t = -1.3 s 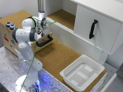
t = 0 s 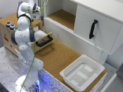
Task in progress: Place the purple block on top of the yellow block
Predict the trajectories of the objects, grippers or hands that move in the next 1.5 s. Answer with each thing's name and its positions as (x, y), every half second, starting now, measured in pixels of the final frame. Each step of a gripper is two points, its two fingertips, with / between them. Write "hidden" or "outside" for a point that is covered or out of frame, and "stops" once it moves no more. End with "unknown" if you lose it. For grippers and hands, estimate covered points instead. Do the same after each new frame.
white robot gripper: (32, 21)/(30, 20) (30, 22)/(28, 21) (28, 23)/(25, 22) (28, 25)/(25, 24)

